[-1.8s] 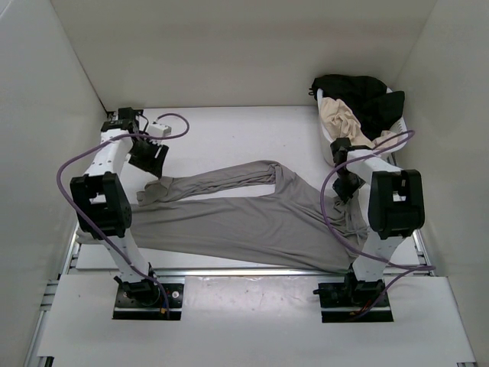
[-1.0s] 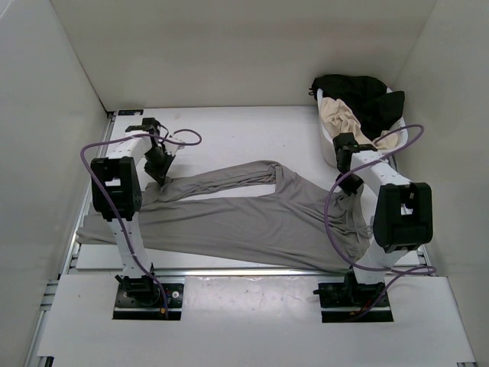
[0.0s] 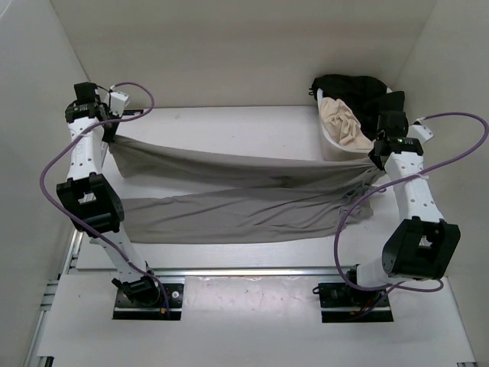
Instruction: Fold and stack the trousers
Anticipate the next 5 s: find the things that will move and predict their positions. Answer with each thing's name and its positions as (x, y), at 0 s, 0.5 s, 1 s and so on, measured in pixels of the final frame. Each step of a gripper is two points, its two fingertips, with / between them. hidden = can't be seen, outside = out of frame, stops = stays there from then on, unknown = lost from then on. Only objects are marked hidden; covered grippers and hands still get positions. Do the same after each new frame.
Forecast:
grey trousers: (235, 199) (229, 203) (228, 212) (228, 217) (229, 219) (229, 219) (229, 219) (232, 219) stops
robot's left gripper: (109, 139)/(109, 139) (101, 157)/(101, 157) (99, 218)/(99, 218) (89, 210)/(89, 210) (93, 228)/(99, 230) (82, 215)/(97, 218) (96, 219)/(113, 220) (107, 207)/(126, 211) (110, 224)/(120, 229) (119, 237)/(119, 237) (115, 228)/(115, 228)
robot's right gripper: (383, 163)/(383, 163) (374, 175)/(374, 175) (348, 230)/(348, 230) (365, 229)/(365, 229) (357, 235)/(364, 245) (351, 221)/(364, 242) (355, 228)/(355, 228) (369, 213)/(381, 228) (354, 214)/(368, 225) (298, 221)/(312, 218) (288, 232)/(304, 224)

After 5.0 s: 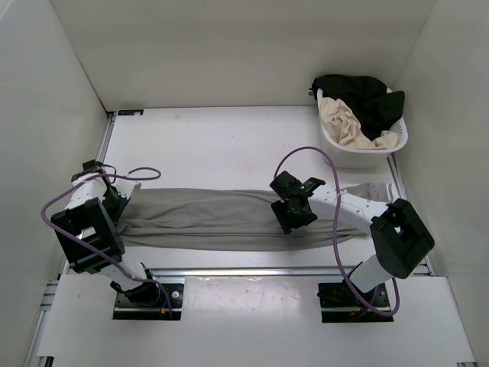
grey trousers: (235, 218) (235, 218) (235, 218) (235, 219) (236, 221) (237, 221) (237, 222) (237, 220) (235, 218) (218, 218) (206, 218)
robot's left gripper: (115, 228)/(115, 228) (113, 225)/(113, 225) (109, 218)/(109, 218) (105, 223)/(105, 223) (100, 231)/(112, 237) (102, 200)/(119, 205) (119, 210)/(136, 213) (120, 208)/(134, 210) (120, 200)/(135, 202) stops
robot's right gripper: (288, 232)/(304, 224) (291, 231)/(297, 227) (295, 230)/(295, 230) (301, 236)/(301, 236) (293, 247)/(308, 240) (333, 208)/(358, 221) (359, 211)/(374, 233) (374, 210)/(378, 216) (378, 209)/(379, 210) (318, 182)/(319, 183) (250, 203)/(251, 203)

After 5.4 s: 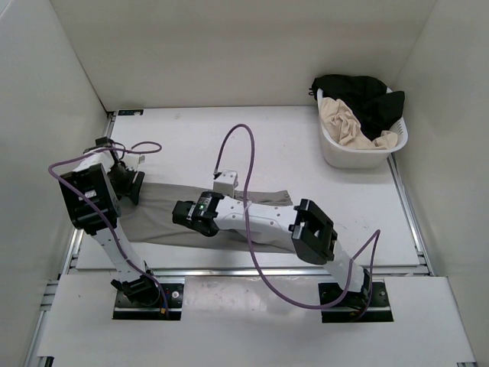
robot's left gripper: (122, 199)/(137, 203) (116, 186)/(134, 190) (114, 162)/(134, 169) (181, 208)/(190, 218) (197, 210)/(208, 220) (202, 223)/(206, 226) (204, 215)/(204, 215) (181, 245)/(181, 245) (176, 216)/(190, 227) (194, 211)/(198, 214) (198, 199)/(198, 199)
robot's right gripper: (229, 207)/(231, 208) (187, 223)/(202, 219) (213, 222)/(227, 220) (261, 229)/(279, 231) (268, 232)/(284, 235) (272, 234)/(288, 237) (280, 239)/(296, 243) (284, 239)/(300, 244) (281, 236)/(297, 241) (278, 238)/(293, 243) (283, 241)/(283, 241)

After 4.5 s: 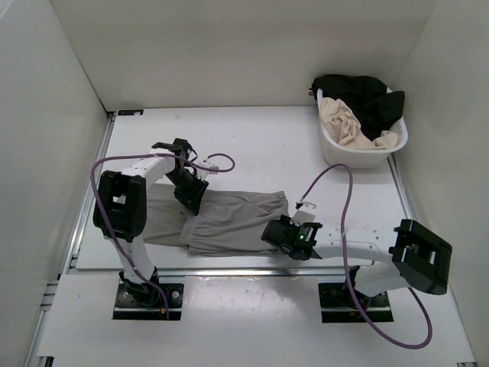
grey trousers: (202, 219) (202, 218) (202, 218) (204, 218) (219, 218) (237, 216) (222, 216) (205, 218) (197, 219) (193, 219) (193, 219)
robot's left gripper: (194, 211)/(198, 213) (198, 199)/(198, 199) (189, 203)/(197, 206) (166, 186)/(184, 192) (116, 217)/(136, 215) (143, 216)/(160, 217) (155, 214)/(168, 217) (160, 214)/(160, 214) (159, 213)/(159, 213) (137, 192)/(150, 194) (152, 172)/(170, 182)
robot's right gripper: (278, 238)/(293, 243) (283, 241)/(283, 241) (271, 231)/(290, 236) (277, 221)/(290, 225) (281, 225)/(281, 225) (324, 209)/(324, 209) (238, 186)/(238, 186) (196, 196)/(196, 196) (172, 201)/(172, 201) (155, 212)/(176, 208) (206, 200)/(232, 198)

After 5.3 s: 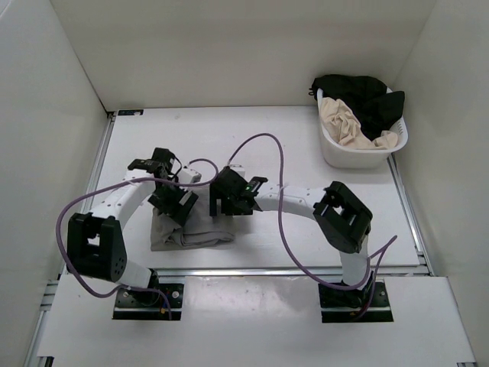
grey trousers: (193, 219) (203, 218) (212, 217) (217, 216) (217, 216) (217, 216) (217, 215) (216, 215) (217, 216) (219, 220) (219, 221)
robot's left gripper: (167, 212)/(184, 224) (147, 222)/(161, 230) (147, 208)/(163, 220) (180, 195)/(190, 209) (195, 215)/(196, 218) (181, 194)/(181, 194) (174, 189)/(180, 190) (172, 179)/(183, 186) (182, 193)/(182, 193) (179, 184)/(186, 186) (164, 192)/(179, 200)
robot's right gripper: (213, 212)/(236, 212) (225, 219)/(225, 219) (249, 221)/(249, 221) (254, 218)/(254, 218) (254, 218)/(254, 218) (255, 219)/(255, 219) (250, 218)/(265, 220) (224, 221)/(240, 217) (224, 234)/(225, 234) (216, 248)/(232, 242) (242, 186)/(265, 187)

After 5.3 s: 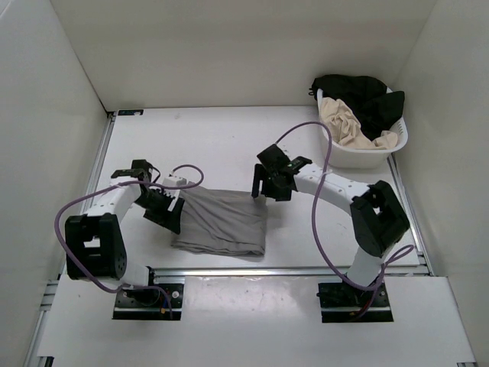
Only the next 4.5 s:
grey trousers: (220, 222) (224, 218) (228, 211) (230, 205) stops
robot's left gripper: (166, 225)/(179, 232) (178, 235)/(179, 236) (181, 233)/(181, 233) (173, 197)/(183, 204) (186, 188)/(191, 190) (188, 182)/(188, 182) (174, 173)/(189, 177) (114, 184)/(138, 185) (91, 218)/(116, 215) unknown
robot's right gripper: (254, 196)/(275, 199) (259, 200)/(259, 200) (268, 182)/(268, 182) (266, 170)/(284, 176) (266, 210)/(278, 212) (271, 214)/(274, 215) (271, 197)/(296, 201) (331, 186)/(360, 195) (346, 193)/(377, 202) unknown

